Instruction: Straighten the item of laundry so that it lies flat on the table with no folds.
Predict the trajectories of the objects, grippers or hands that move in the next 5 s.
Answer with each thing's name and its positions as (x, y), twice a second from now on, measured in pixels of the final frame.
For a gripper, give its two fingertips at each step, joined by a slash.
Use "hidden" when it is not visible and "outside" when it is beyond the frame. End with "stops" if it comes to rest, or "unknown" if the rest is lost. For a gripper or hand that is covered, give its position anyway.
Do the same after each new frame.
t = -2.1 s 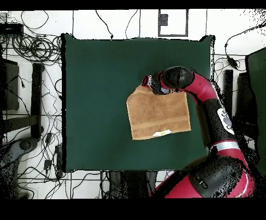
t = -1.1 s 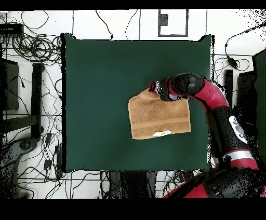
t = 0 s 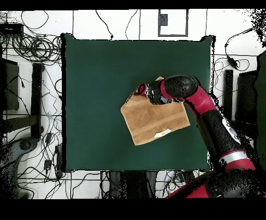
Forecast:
tan towel: (153, 111) (151, 111) (149, 110) (146, 108) (141, 107) (139, 106) (138, 105) (139, 104) (142, 104) (147, 103) (150, 102)
gripper: (137, 94)/(137, 94) (133, 95)/(133, 95) (130, 93)/(130, 93) (125, 90)/(125, 90) (118, 91)/(118, 91) (113, 92)/(113, 92) (113, 89)/(113, 89) (115, 88)/(115, 88) (128, 88)/(128, 88) (144, 85)/(144, 85) (146, 83)/(146, 83)

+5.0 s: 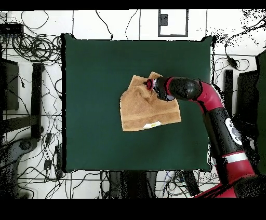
gripper: (146, 83)/(146, 83) (146, 82)/(146, 82) (146, 80)/(146, 80) (143, 76)/(150, 77) (143, 76)/(150, 77) (144, 75)/(151, 75) (150, 73)/(158, 72) (144, 73)/(153, 71) (130, 80)/(139, 79) (127, 83)/(136, 81) (135, 81)/(143, 79)

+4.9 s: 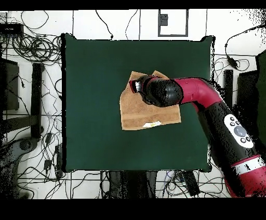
gripper: (132, 81)/(140, 79) (148, 81)/(155, 79) (155, 75)/(163, 74) (151, 71)/(158, 68) (148, 71)/(156, 68) (147, 74)/(154, 71) (149, 78)/(156, 76) (149, 79)/(156, 77) (147, 80)/(154, 77) (132, 75)/(139, 71) (118, 75)/(125, 71)

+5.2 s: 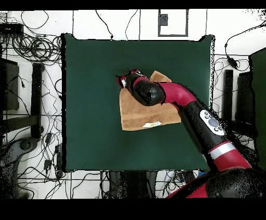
gripper: (118, 74)/(125, 70) (128, 80)/(134, 77) (123, 87)/(129, 84) (117, 88)/(124, 85) (105, 90)/(112, 86) (101, 88)/(108, 85) (123, 86)/(130, 83) (139, 92)/(146, 89) (142, 92)/(148, 90) (140, 90)/(147, 88) (137, 87)/(143, 84)

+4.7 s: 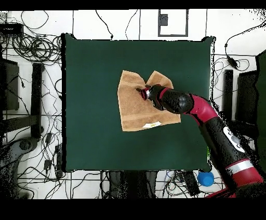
gripper: (139, 89)/(146, 87) (134, 85)/(141, 83) (131, 85)/(138, 82) (129, 84)/(136, 81) (138, 87)/(145, 84) (158, 92)/(165, 90) (175, 85)/(182, 83) (180, 77)/(188, 74) (177, 71)/(185, 67) (169, 68)/(177, 63) (166, 68)/(174, 65)

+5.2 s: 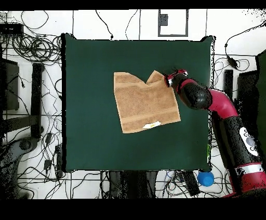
gripper: (165, 72)/(172, 69) (154, 78)/(161, 74) (149, 72)/(156, 67) (156, 66)/(163, 61) (170, 71)/(177, 66) (165, 74)/(172, 70) (155, 75)/(162, 70) (162, 69)/(170, 64) (180, 74)/(187, 69) (186, 81)/(193, 76) (180, 85)/(187, 80)

